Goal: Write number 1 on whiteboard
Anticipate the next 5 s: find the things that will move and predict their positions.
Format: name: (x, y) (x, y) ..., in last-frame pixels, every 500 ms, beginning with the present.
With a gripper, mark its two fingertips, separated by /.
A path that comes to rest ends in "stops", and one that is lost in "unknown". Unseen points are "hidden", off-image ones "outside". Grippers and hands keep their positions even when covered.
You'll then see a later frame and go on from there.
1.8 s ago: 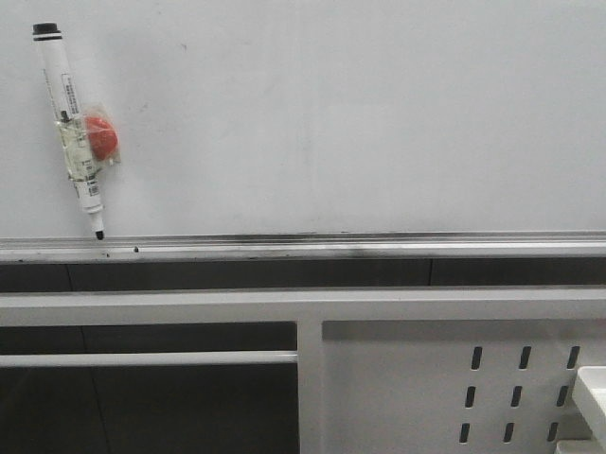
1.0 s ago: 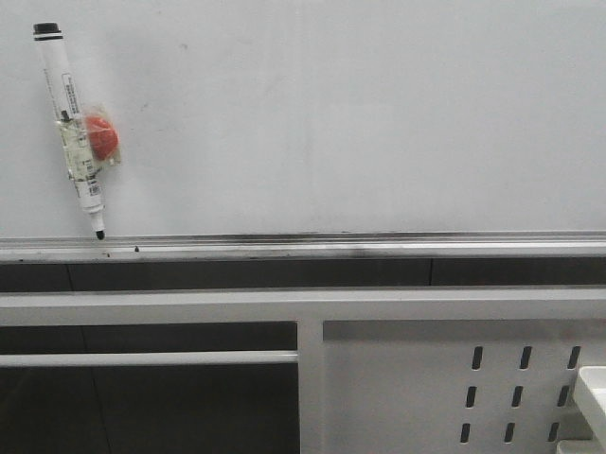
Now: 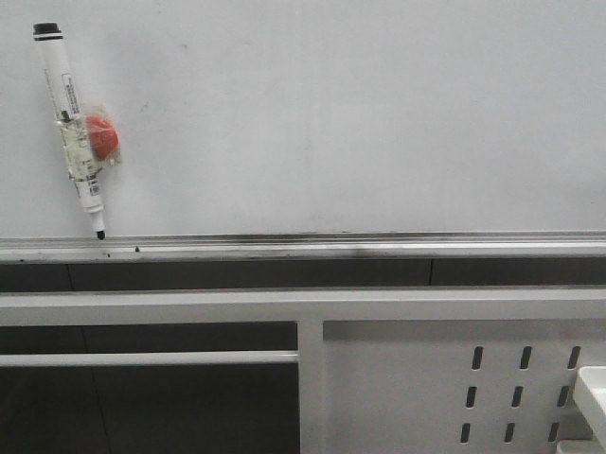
white marker with taped red magnet: (76, 132) (76, 132) (76, 132) (76, 132) (73, 119) (96, 132) (227, 248) (300, 273) (316, 249) (342, 210) (383, 143)
left gripper: outside outside outside (116, 265)/(91, 253) (122, 211)/(95, 201) (148, 200)/(120, 186) (248, 342)/(222, 313) (284, 334)/(262, 293) (300, 311)/(279, 265) (311, 296)/(289, 248) outside
right gripper: outside outside outside outside outside outside outside (432, 222)/(455, 142) (370, 213)/(386, 162) (349, 183)/(361, 151) (396, 116)/(409, 90)

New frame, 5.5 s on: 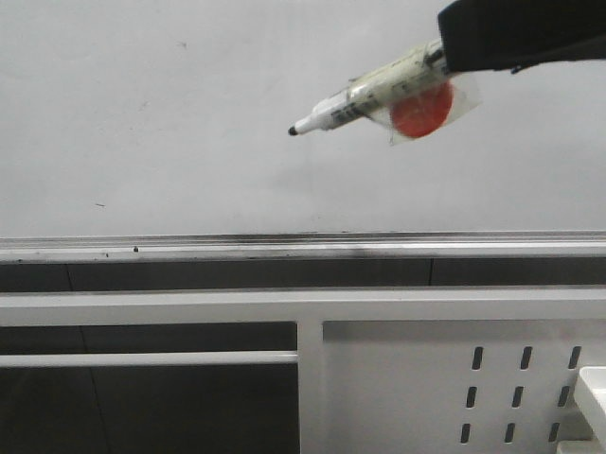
white marker with taped red magnet: (426, 75) (453, 21) (455, 9) (436, 38) (377, 136) (299, 148) (208, 99) (181, 75) (174, 65) (168, 66) (159, 62)
left gripper: outside outside outside outside outside outside (59, 206)/(61, 131) (90, 198)/(90, 125) (117, 179)/(117, 115) (120, 157)/(119, 105) (120, 153)/(109, 104)
right gripper: (445, 47)/(458, 26) (471, 7)/(483, 0) (471, 4)/(483, 0) outside (352, 161)/(365, 142) (298, 125)/(313, 110) (204, 64)/(224, 55) (177, 37)/(207, 31) (172, 28)/(208, 22) (166, 29)/(203, 22) (155, 24)/(193, 17)

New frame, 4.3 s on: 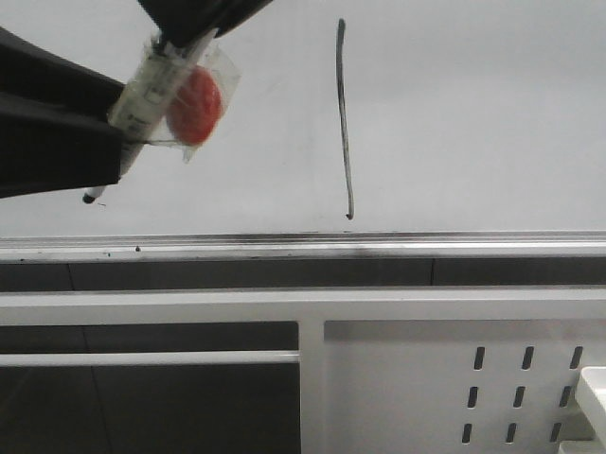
white marker with taped red magnet: (171, 67) (162, 63) (153, 59) (128, 28) (77, 41) (107, 126) (142, 157) (135, 135) (130, 119) (131, 131) (131, 131)
left gripper: (119, 158)/(123, 106) (120, 154)/(113, 104) (121, 151)/(103, 103) (117, 102)/(91, 73) (88, 98)/(62, 86) (123, 175)/(97, 166) (160, 204)/(134, 195) (160, 185)/(133, 176) (160, 170)/(134, 162) (166, 180)/(139, 171) (156, 191)/(124, 180)
right gripper: (170, 30)/(206, 24) (159, 26)/(197, 19) (148, 21)/(188, 13) outside outside outside outside outside outside outside outside

